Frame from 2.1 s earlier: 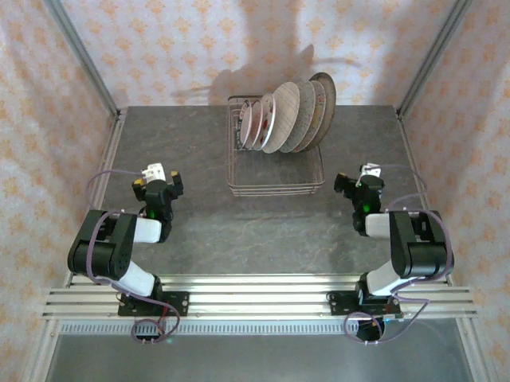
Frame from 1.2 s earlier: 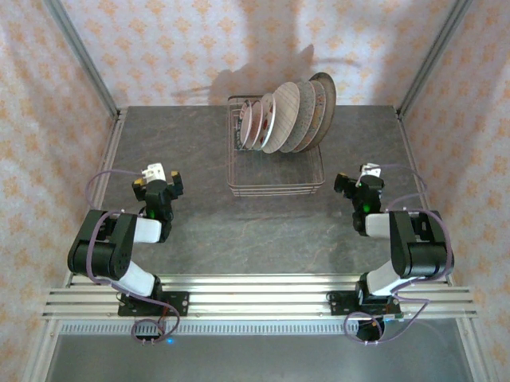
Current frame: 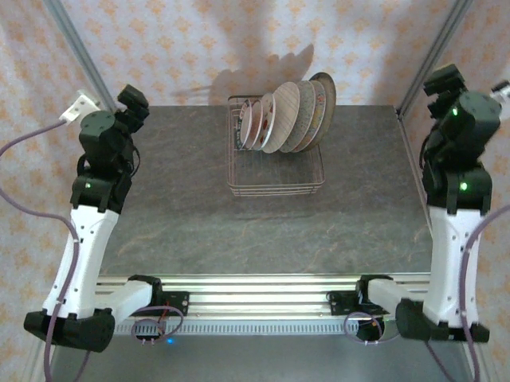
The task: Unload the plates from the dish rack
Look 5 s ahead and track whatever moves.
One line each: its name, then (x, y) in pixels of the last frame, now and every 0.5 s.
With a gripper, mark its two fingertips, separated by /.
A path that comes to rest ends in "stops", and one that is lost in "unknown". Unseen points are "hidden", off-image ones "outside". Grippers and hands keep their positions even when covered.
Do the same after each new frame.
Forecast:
beige speckled plate: (317, 112) (317, 112) (317, 112) (317, 112) (317, 112) (317, 112) (317, 112) (316, 112) (315, 112) (321, 105) (329, 98)
robot's left gripper: (104, 115)/(128, 90) (165, 130)/(191, 115) (184, 129)/(212, 123) (181, 131)/(209, 126) (181, 131)/(209, 127) (182, 131)/(209, 127) (182, 133)/(210, 129) (183, 132)/(211, 128) (183, 131)/(211, 127) (186, 124)/(212, 119) (187, 124)/(213, 119)
robot's right gripper: (449, 72)/(470, 107) (361, 89)/(383, 102) (340, 100)/(353, 105) (333, 98)/(344, 102) (330, 104)/(338, 106) (329, 104)/(336, 106) (331, 104)/(333, 105) (331, 103)/(332, 104) (330, 103)/(332, 104) (334, 98)/(336, 98) (344, 90)/(346, 91)

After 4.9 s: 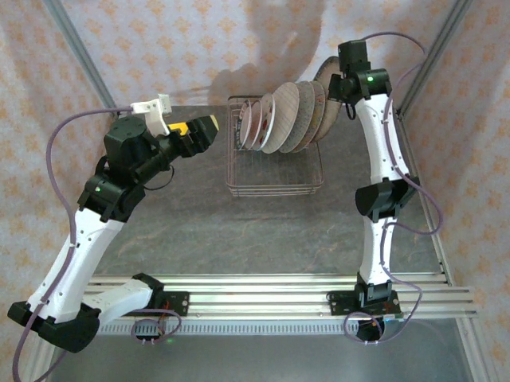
beige speckled plate: (327, 99) (336, 95) (363, 94) (381, 119) (375, 125) (369, 130) (354, 137) (347, 138) (338, 130) (314, 117) (290, 104)
robot's left gripper: (187, 124)/(212, 119) (189, 122)/(214, 117) (209, 127)/(231, 119) (243, 144)/(259, 131) (287, 181)/(298, 162) (309, 175)/(314, 156) (310, 163)/(312, 143) (310, 160)/(311, 149) (303, 147)/(303, 146) (291, 139)/(291, 137) (262, 126)/(262, 124)
robot's right gripper: (342, 91)/(344, 91) (357, 86)/(359, 87) (390, 88)/(392, 88) (412, 115)/(414, 116) (403, 128)/(405, 129) (399, 134)/(401, 136) (388, 139)/(389, 141) (379, 141)/(381, 143) (373, 137)/(374, 139) (360, 126)/(364, 133) (348, 99)/(359, 118)

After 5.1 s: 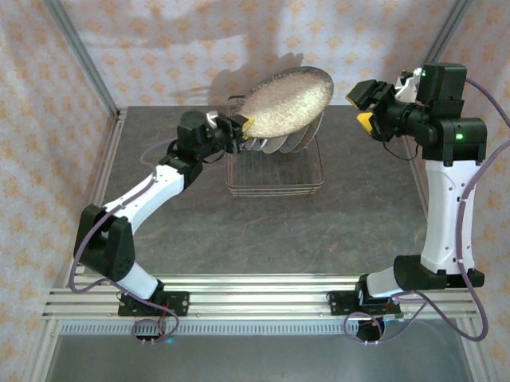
beige speckled plate: (285, 102) (226, 90) (183, 101) (169, 120) (167, 133) stops
robot's left gripper: (253, 122)/(253, 120) (199, 108)/(198, 106) (154, 118)/(154, 116) (150, 142)/(150, 140) (148, 150)/(148, 148) (149, 148)/(149, 147) (150, 144)/(150, 143) (151, 147)/(151, 140) (152, 153)/(153, 139) (152, 159)/(155, 143) (148, 169)/(154, 145)
robot's right gripper: (348, 97)/(358, 116) (309, 96)/(323, 105) (269, 125)/(288, 118) (255, 121)/(283, 108) (249, 124)/(277, 110) (246, 126)/(273, 112) (246, 126)/(273, 111) (247, 126)/(274, 112) (248, 125)/(276, 112) (253, 121)/(283, 111) (287, 86)/(323, 86)

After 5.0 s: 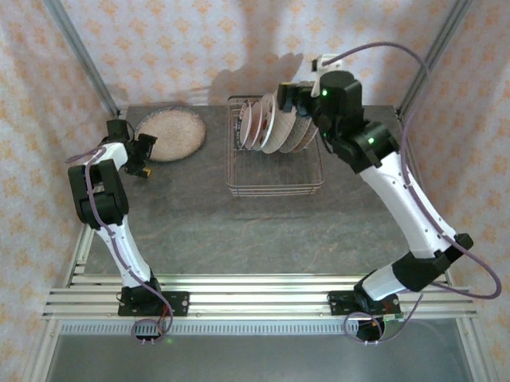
colorful floral plate: (306, 116) (306, 116) (306, 116) (306, 116) (306, 116) (306, 116) (309, 115) (317, 108) (330, 94) (346, 101) (362, 108)
robot's left gripper: (148, 169)/(154, 145) (155, 143)/(164, 116) (202, 130)/(219, 109) (225, 126)/(245, 116) (226, 129)/(247, 118) (226, 129)/(247, 118) (226, 128)/(247, 117) (227, 126)/(247, 115) (228, 124)/(247, 114) (234, 125)/(252, 111) (274, 143)/(287, 122)
robot's right gripper: (286, 87)/(322, 86) (329, 73)/(358, 85) (338, 84)/(358, 94) (324, 99)/(335, 103) (320, 104)/(327, 107) (317, 108)/(323, 110) (323, 108)/(323, 108) (328, 103)/(329, 103) (346, 90)/(346, 91) (365, 85)/(366, 85) (390, 99)/(391, 100)

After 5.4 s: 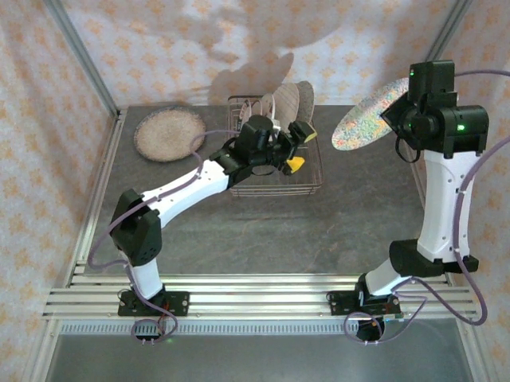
colorful floral plate: (375, 114) (369, 122) (362, 128) (357, 128) (347, 122) (331, 106) (304, 81) (256, 66) (200, 85) (172, 97) (165, 110)
robot's left gripper: (303, 158)/(314, 134) (322, 157)/(329, 137) (327, 144)/(328, 139) (323, 135)/(323, 134) (316, 129)/(316, 128) (299, 110)/(299, 109) (272, 88)/(272, 87) (221, 73)/(221, 72) (169, 95)/(168, 94) (150, 113)/(150, 112) (148, 125)/(148, 124)
robot's right gripper: (399, 119)/(399, 120) (390, 136)/(390, 137) (384, 139)/(384, 139) (380, 138)/(381, 141) (374, 122)/(388, 142) (364, 111)/(382, 132) (350, 95)/(370, 114) (312, 87)/(336, 95) (270, 104)/(296, 98) (247, 119)/(273, 107) (246, 118)/(272, 106)

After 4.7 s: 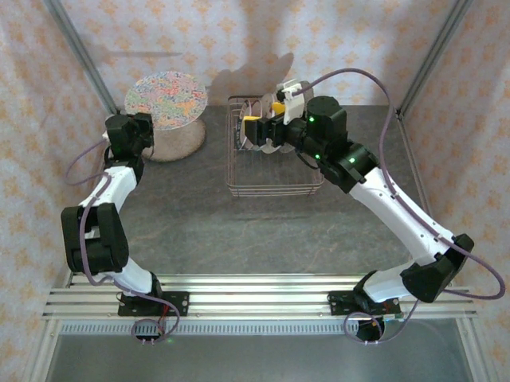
colorful floral plate: (167, 101) (164, 116) (165, 130) (167, 132) (168, 131) (170, 131) stops
robot's left gripper: (148, 116)/(148, 115) (147, 129)/(147, 128) (148, 141)/(148, 141) (151, 145)/(151, 144) (152, 142)/(152, 141) (153, 141)/(154, 134) (155, 150)/(156, 136) (154, 154)/(156, 136) (153, 160)/(157, 140) (152, 161)/(156, 139) (151, 151)/(157, 126)
robot's right gripper: (246, 119)/(272, 107) (246, 118)/(272, 106) (248, 118)/(274, 106) (248, 120)/(275, 108) (249, 121)/(276, 110) (250, 122)/(277, 111) (252, 119)/(279, 109) (252, 119)/(280, 109) (253, 120)/(281, 110) (256, 119)/(285, 111) (301, 80)/(330, 85)

